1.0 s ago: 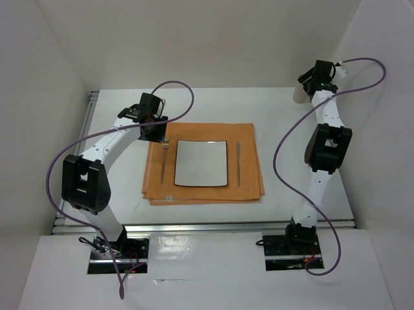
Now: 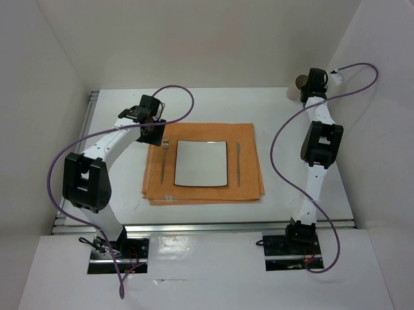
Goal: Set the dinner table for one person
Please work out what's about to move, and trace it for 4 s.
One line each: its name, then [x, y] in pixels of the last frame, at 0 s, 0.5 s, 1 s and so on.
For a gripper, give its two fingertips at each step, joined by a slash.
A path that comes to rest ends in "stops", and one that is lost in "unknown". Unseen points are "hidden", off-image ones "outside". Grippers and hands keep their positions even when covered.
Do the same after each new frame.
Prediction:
beige cup: [297, 88] [276, 95] [241, 109] [230, 126] [232, 122] [232, 125] stops
robot's left gripper: [143, 141]/[157, 144] [133, 139]/[147, 142] [115, 143]/[130, 143] [115, 144]/[130, 145] [114, 144]/[129, 145] [114, 144]/[129, 145] [114, 144]/[129, 145] [109, 145]/[124, 145] [96, 160]/[112, 160]
robot's right gripper: [310, 90]/[310, 90] [290, 82]/[290, 82] [243, 114]/[243, 114] [243, 118]/[243, 118] [243, 114]/[243, 114] [241, 117]/[245, 118] [233, 110]/[252, 111] [287, 111]/[309, 120] [283, 151]/[303, 163]

